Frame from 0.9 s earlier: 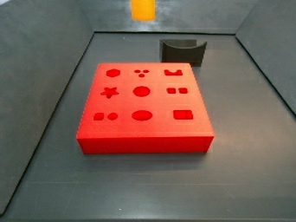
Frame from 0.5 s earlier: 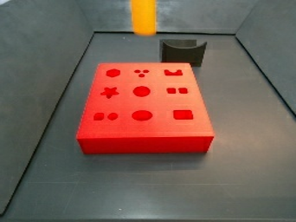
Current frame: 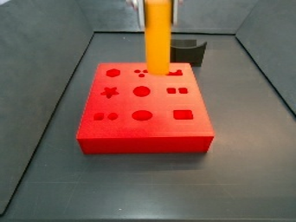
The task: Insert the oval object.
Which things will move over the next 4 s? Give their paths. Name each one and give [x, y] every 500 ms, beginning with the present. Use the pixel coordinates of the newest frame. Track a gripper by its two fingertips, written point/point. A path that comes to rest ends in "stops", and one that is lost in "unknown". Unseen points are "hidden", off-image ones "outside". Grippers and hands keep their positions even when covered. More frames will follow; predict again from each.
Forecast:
orange oval peg: [158, 36] [156, 60] [153, 76] [149, 81] [145, 86] [142, 90] [143, 96] [144, 105] [141, 111]
gripper: [170, 22]/[143, 25] [167, 60]/[143, 63] [163, 65]/[140, 68] [162, 67]/[138, 70] [157, 76]/[134, 79] [149, 84]/[125, 87] [157, 87]/[135, 91] [154, 96]/[134, 101] [152, 105]/[133, 110]

